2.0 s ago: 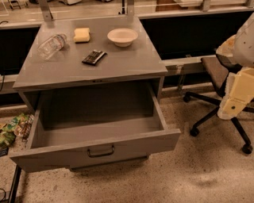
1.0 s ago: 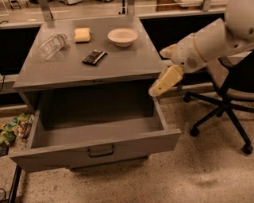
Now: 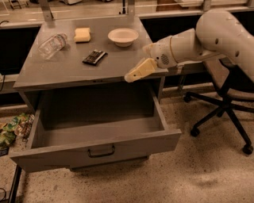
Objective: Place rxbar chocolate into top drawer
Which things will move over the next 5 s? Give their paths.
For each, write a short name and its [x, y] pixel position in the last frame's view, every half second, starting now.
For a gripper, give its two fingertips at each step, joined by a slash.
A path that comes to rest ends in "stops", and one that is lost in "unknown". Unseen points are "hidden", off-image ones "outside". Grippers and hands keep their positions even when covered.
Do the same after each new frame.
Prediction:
dark chocolate RXBAR: [94, 57] [94, 57] [94, 57] [94, 57] [94, 57] [94, 57] [92, 57] [92, 57] [93, 57] [95, 60] [92, 62]
robot gripper: [127, 79]/[143, 48] [112, 74]/[130, 49] [97, 69]/[115, 44] [93, 68]/[111, 43] [90, 67]/[108, 43] [87, 65]/[103, 43] [85, 61]/[96, 46] [86, 60]/[94, 48] [87, 59]/[93, 50] [89, 59]/[89, 56] [86, 61]/[86, 58]

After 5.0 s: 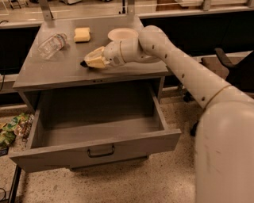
dark chocolate RXBAR: [92, 62] [86, 72] [81, 91] [81, 96] [84, 107] [87, 116] [91, 115] [91, 131] [91, 136] stops
robot gripper: [86, 61]/[86, 58] [81, 70]/[81, 67] [75, 88]/[75, 86] [75, 94]/[76, 92] [78, 105]/[79, 102] [81, 115]/[82, 113] [85, 115]/[86, 112] [82, 117]/[90, 107] [78, 115]/[89, 101] [73, 111]/[86, 95] [68, 107]/[83, 89]

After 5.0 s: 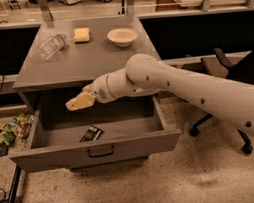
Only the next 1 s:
robot gripper: [68, 107]/[83, 89] [68, 80]/[71, 76] [67, 70]/[69, 67]

